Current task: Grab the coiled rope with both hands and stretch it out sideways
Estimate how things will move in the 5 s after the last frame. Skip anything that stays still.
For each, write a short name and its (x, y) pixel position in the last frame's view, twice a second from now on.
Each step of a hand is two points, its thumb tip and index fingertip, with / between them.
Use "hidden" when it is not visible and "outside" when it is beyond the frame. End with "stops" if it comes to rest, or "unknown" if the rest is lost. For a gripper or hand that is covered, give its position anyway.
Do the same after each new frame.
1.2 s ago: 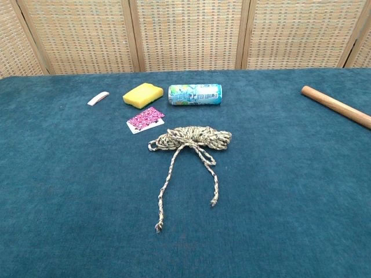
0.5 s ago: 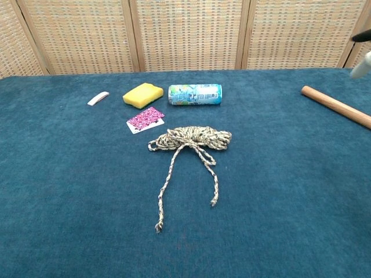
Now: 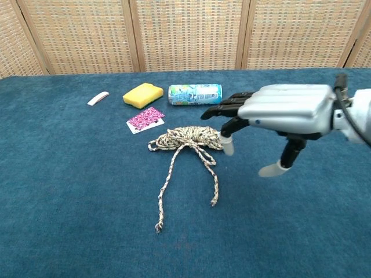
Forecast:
left robot hand: outside outside outside outside outside outside outside (102, 189)/(132, 160) (140, 194)/(164, 176) (154, 204)/(172, 193) (153, 209)/(169, 200)
right robot hand: (261, 173)/(230, 153) (230, 193)/(208, 181) (222, 203)/(206, 193) (221, 203)/(212, 196) (219, 201)/(216, 197) (230, 180)/(229, 176) (249, 165)/(247, 162) (257, 163)/(255, 159) stops

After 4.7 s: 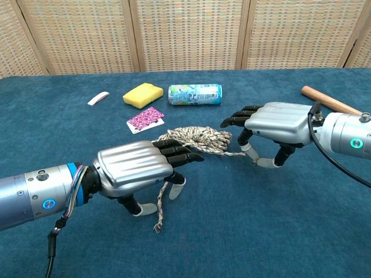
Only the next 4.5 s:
coiled speckled rope: (192, 141) (192, 141) (192, 141) (192, 141) (193, 141) (190, 141) (182, 147) (188, 147) (195, 161) (195, 161)
left robot hand: (155, 208)/(172, 197) (151, 210)/(168, 201) (155, 208)/(168, 202) (157, 207)/(164, 204) (157, 203)/(162, 200) (118, 166)/(123, 161) (48, 122)/(51, 118) (21, 125)/(25, 120) outside outside
right robot hand: (258, 162)/(256, 159) (258, 163)/(256, 159) (257, 164)/(256, 161) (257, 164)/(256, 161) (259, 163)/(257, 159) (275, 148)/(272, 144) (317, 130)/(314, 126) (344, 129)/(340, 126) (343, 43)/(362, 36) outside

